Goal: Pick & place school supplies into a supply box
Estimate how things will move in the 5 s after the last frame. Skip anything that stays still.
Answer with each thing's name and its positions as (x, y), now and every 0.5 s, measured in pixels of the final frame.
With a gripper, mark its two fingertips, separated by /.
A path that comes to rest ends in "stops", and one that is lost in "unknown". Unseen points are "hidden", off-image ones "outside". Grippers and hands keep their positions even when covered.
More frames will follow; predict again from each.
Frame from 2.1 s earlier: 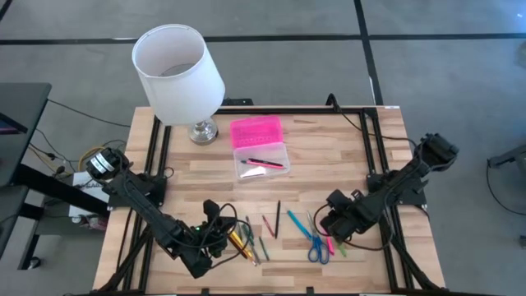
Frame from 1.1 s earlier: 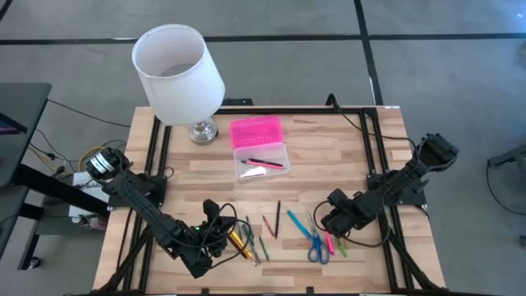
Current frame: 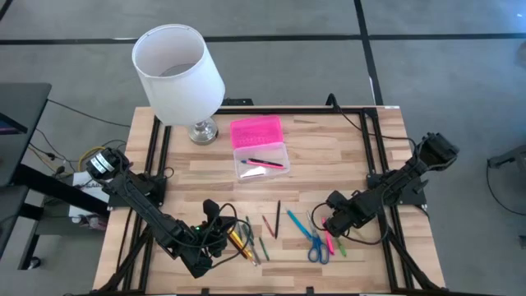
coral pen: (333, 232) (327, 222) (306, 199) (277, 165) (273, 165) (268, 165) stops
robot's left gripper: (235, 218)/(235, 221) (232, 214)/(232, 217) (215, 200)/(216, 203) (211, 203)/(212, 206) (211, 203)/(212, 206) (210, 203)/(211, 206) (211, 203)/(212, 206) (220, 214)/(220, 217) (231, 239)/(230, 242) (235, 239)/(234, 242) (235, 243)/(233, 246)
robot's right gripper: (339, 213)/(339, 213) (328, 205)/(328, 205) (303, 185)/(303, 185) (270, 158)/(270, 158) (256, 152)/(256, 152) (255, 158)/(256, 157) (260, 164)/(261, 157) (282, 199)/(282, 192) (300, 198)/(301, 191) (310, 199)/(312, 193) (320, 203)/(323, 197)

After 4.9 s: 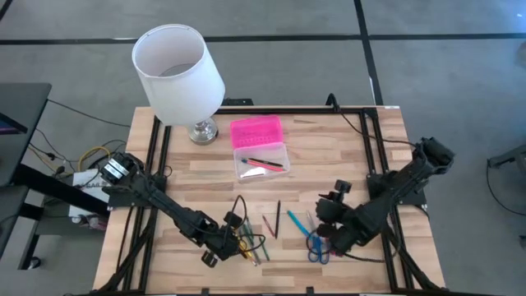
robot's left gripper: (235, 243)/(234, 246) (235, 243)/(234, 246) (235, 245)/(233, 248) (235, 244)/(234, 247) (236, 242)/(234, 245) (236, 240)/(234, 243) (235, 241)/(233, 243) (229, 240)/(228, 242) (218, 240)/(217, 241) (216, 240)/(215, 242) (211, 237)/(211, 238)
robot's right gripper: (317, 202)/(320, 195) (325, 206)/(328, 200) (324, 211)/(327, 204) stops

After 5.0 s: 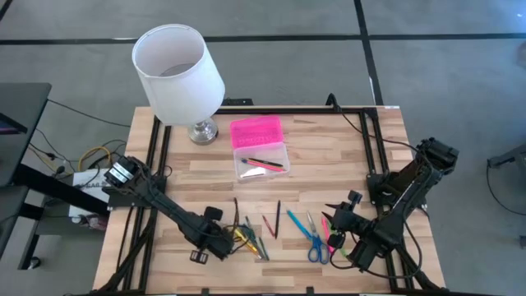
black pen: (226, 239) (234, 217) (250, 177) (260, 160) (261, 167) (264, 171) stops
robot's left gripper: (211, 236)/(211, 237) (226, 204)/(225, 205) (252, 157)/(252, 158) (258, 153)/(258, 154) (256, 149)/(257, 156) (245, 174)/(245, 181) (231, 192)/(230, 199) (225, 204)/(225, 211) (219, 208)/(219, 215) stops
robot's right gripper: (323, 212)/(326, 205) (322, 210)/(325, 204) (322, 210)/(325, 204) (323, 207)/(326, 201) (322, 205)/(325, 199) (330, 215)/(333, 209) (334, 228)/(337, 223) (337, 235)/(341, 230) (337, 236)/(342, 232) (337, 240)/(342, 235) (338, 242)/(342, 237)

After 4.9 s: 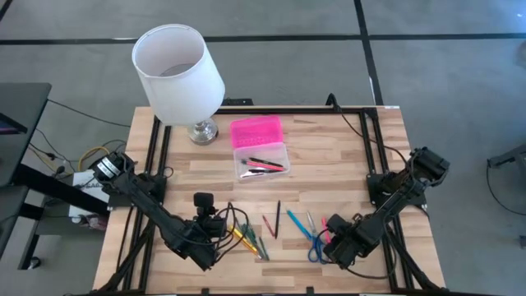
robot's right gripper: (337, 241)/(342, 237) (341, 242)/(343, 240) (341, 237)/(342, 236) (338, 237)/(340, 235) (340, 234)/(342, 232) (342, 234)/(343, 232) (338, 226)/(339, 225) (336, 208)/(336, 208) (317, 176)/(318, 176) (277, 158)/(277, 157) (270, 159)/(270, 158)

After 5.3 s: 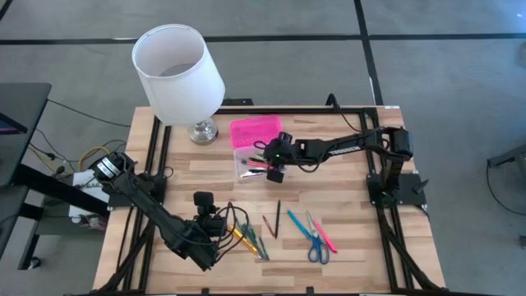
orange wooden pencil: (243, 243) (243, 243) (243, 243) (243, 243) (243, 243) (243, 242) (243, 242) (242, 239) (239, 234) (232, 232) (227, 231)
short dark green pencil: (264, 248) (264, 248) (264, 248) (264, 248) (264, 248) (264, 248) (264, 248) (268, 246) (275, 241) stops
robot's left gripper: (220, 208)/(220, 215) (225, 212)/(225, 219) (236, 235)/(233, 242) (239, 236)/(237, 243) (241, 240)/(237, 246) (242, 237)/(238, 244) (242, 234)/(239, 240) (238, 236)/(237, 237) (224, 233)/(223, 234) (213, 231)/(213, 233) (208, 225)/(208, 226)
robot's right gripper: (268, 158)/(268, 155) (269, 170)/(270, 162) (292, 197)/(292, 189) (312, 207)/(314, 200) (320, 215)/(322, 207) stops

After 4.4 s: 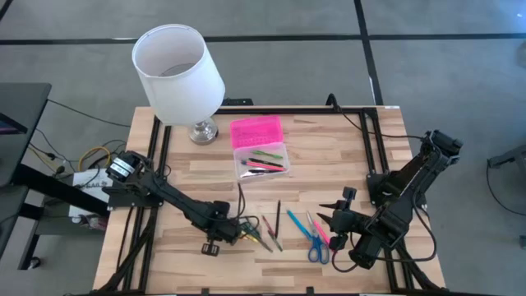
orange wooden pencil: (233, 233) (228, 232) (232, 219) (248, 188) (264, 157) (272, 137) stops
robot's left gripper: (215, 232)/(215, 233) (209, 226)/(209, 227) (216, 215)/(216, 215) (240, 170)/(240, 170) (250, 156)/(250, 156) (250, 162)/(250, 162) (241, 194)/(241, 194) (223, 204)/(223, 204) (218, 194)/(219, 197) (213, 189)/(216, 193) (213, 188)/(215, 193)
robot's right gripper: (318, 213)/(320, 205) (318, 213)/(320, 205) (318, 213)/(320, 205) (318, 213)/(320, 205) (319, 212)/(320, 204) (314, 195)/(317, 189) (292, 160)/(295, 154) (289, 134)/(291, 128) (281, 128)/(283, 122) (274, 130)/(275, 125) (271, 132)/(273, 128)

